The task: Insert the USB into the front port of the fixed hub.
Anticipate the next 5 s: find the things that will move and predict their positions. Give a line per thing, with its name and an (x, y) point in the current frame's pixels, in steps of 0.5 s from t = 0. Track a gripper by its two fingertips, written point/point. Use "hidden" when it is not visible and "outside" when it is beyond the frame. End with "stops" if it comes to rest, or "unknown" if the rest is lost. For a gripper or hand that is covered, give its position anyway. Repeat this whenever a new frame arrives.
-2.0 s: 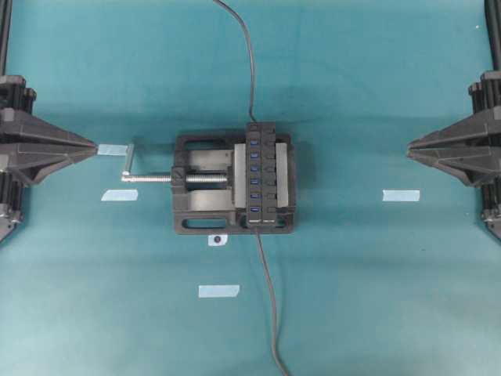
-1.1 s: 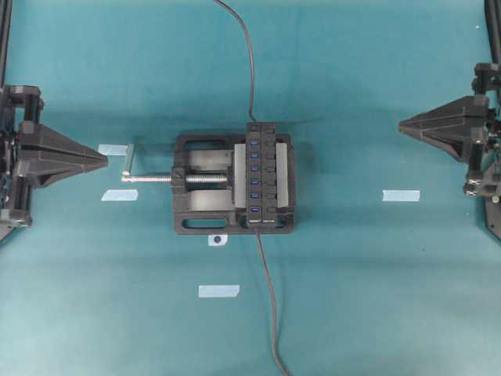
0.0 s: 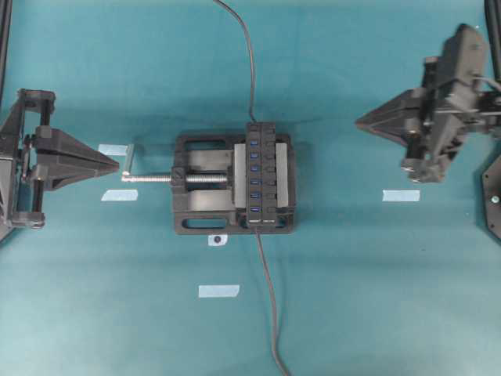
robot's left gripper: (123, 167)/(123, 170) (123, 167)/(123, 169) (121, 170)/(121, 173) (117, 170)/(117, 173) (117, 170)/(117, 172) (116, 170)/(116, 172) (117, 170)/(116, 172) (116, 170)/(116, 172) (116, 170)/(116, 172) (114, 169)/(113, 171) (112, 169)/(112, 171)
robot's right gripper: (357, 123)/(357, 123) (320, 121)/(320, 121) (298, 121)/(298, 121) (280, 118)/(280, 118) (271, 119)/(271, 119) (269, 125)/(271, 115) (257, 138)/(267, 97) (252, 139)/(261, 99) (249, 143)/(259, 103) (249, 142)/(258, 103) (253, 127)/(255, 119)

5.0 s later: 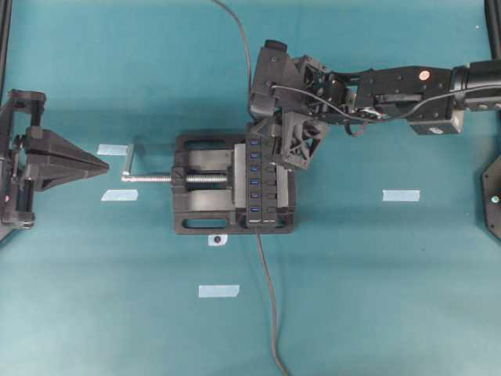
black USB plug with cable: (254, 128) (254, 128) (254, 126) (256, 144) (255, 165) (259, 180) (259, 187) (258, 196) (257, 201) (256, 203) (255, 204)
robot's right gripper: (254, 127)/(256, 119) (254, 126)/(256, 121) (254, 124)/(255, 120) (256, 145)/(257, 140) (254, 163)/(255, 158) (257, 180)/(257, 174) (256, 185)/(256, 179) (256, 194)/(257, 188) (256, 200)/(257, 194) stops

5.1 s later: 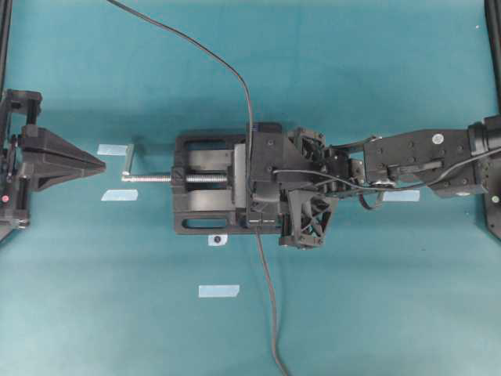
robot's right gripper: (257, 204)/(257, 198) (255, 204)/(255, 199) (255, 204)/(255, 199) (254, 206)/(255, 201) (255, 208)/(255, 203) (256, 210)/(256, 205) (261, 211)/(261, 206) (260, 211)/(260, 206) (257, 210)/(257, 205) (257, 226)/(257, 199) (253, 230)/(254, 190)

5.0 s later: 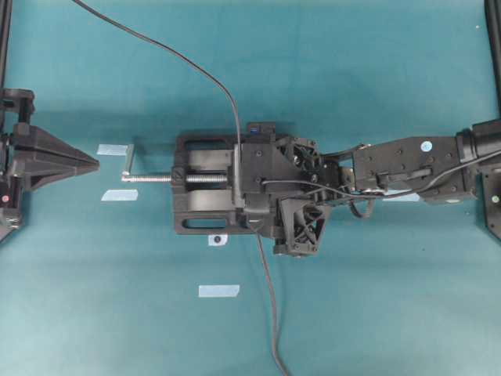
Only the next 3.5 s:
robot's right gripper: (253, 230)/(254, 190) (253, 230)/(254, 190) (262, 224)/(264, 184) (269, 216)/(271, 176) (285, 215)/(287, 174) (295, 213)/(296, 171) (308, 206)/(309, 164) (324, 205)/(324, 164)

